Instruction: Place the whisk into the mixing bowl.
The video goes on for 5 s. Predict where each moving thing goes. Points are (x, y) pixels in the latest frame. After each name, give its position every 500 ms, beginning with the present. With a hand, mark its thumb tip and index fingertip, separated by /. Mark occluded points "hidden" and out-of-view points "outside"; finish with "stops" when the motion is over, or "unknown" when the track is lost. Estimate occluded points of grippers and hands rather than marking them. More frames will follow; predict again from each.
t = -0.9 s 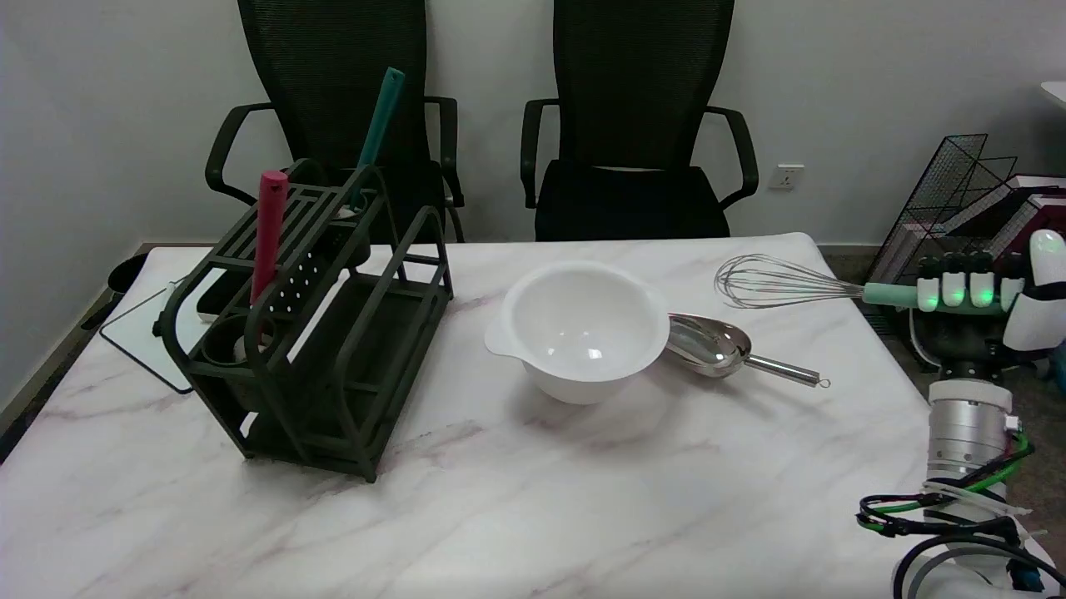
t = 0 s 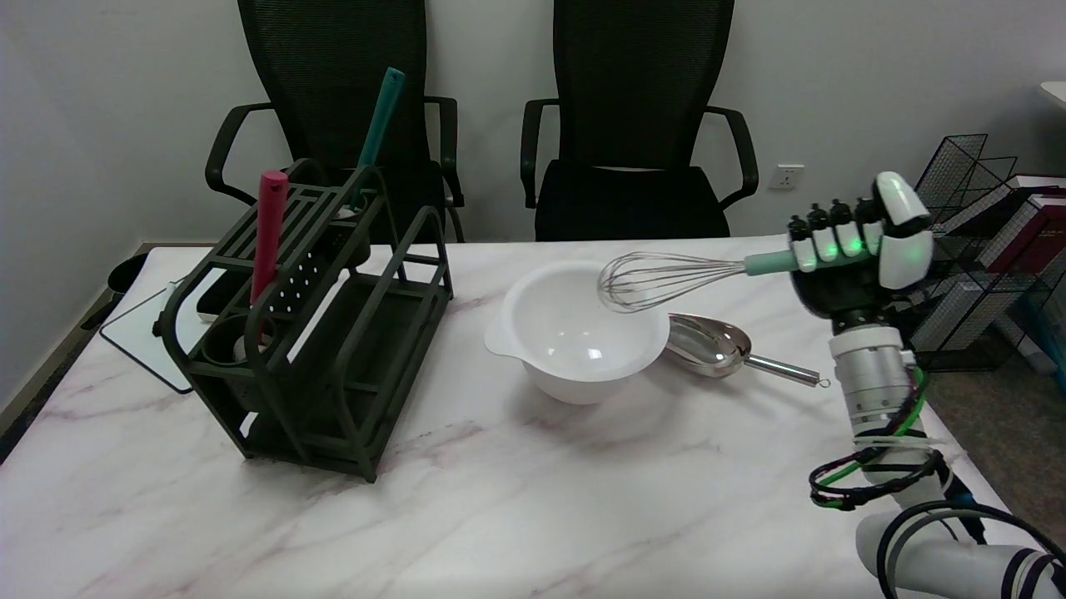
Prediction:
whisk with mint green handle: (733, 270) (658, 277) (628, 280) (626, 282) (640, 292) (651, 301) (649, 308) (639, 315) (631, 318) stops
five-fingered robot hand: (888, 180)/(876, 248) (774, 159)/(780, 224) (717, 152)/(732, 216) (696, 156)/(715, 218) (702, 168)/(723, 227) (706, 179)/(726, 231) (708, 186)/(709, 214) (731, 182)/(709, 172) (782, 183)/(751, 154) (857, 205)/(836, 187) (884, 230)/(866, 220)

